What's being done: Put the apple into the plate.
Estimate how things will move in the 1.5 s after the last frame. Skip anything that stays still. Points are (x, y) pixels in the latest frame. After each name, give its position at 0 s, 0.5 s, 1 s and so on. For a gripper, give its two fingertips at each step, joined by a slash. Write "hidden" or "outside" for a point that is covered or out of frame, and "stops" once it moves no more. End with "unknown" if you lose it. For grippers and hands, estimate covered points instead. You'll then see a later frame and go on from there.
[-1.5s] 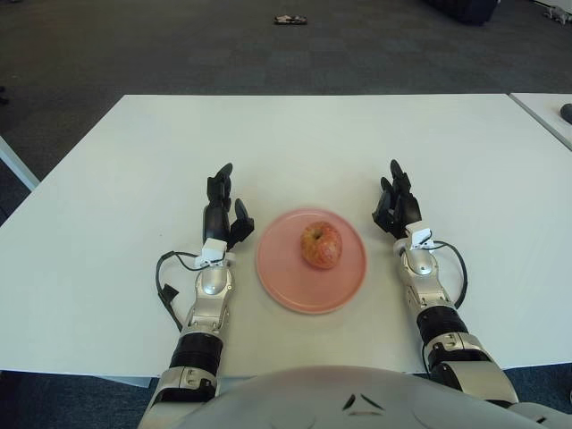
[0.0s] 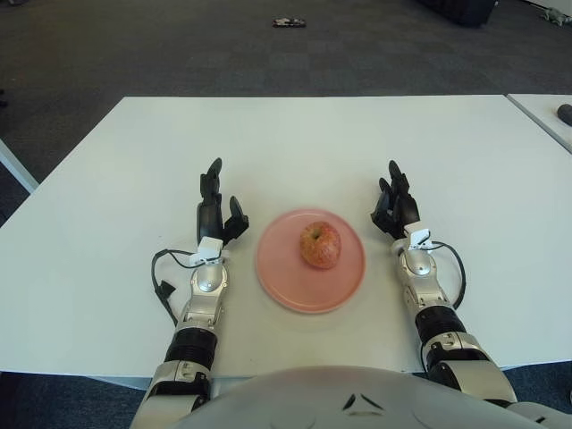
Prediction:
left gripper: (232, 198)/(219, 159) (227, 201)/(213, 165) (224, 204)/(208, 168) (223, 205)/(210, 168)

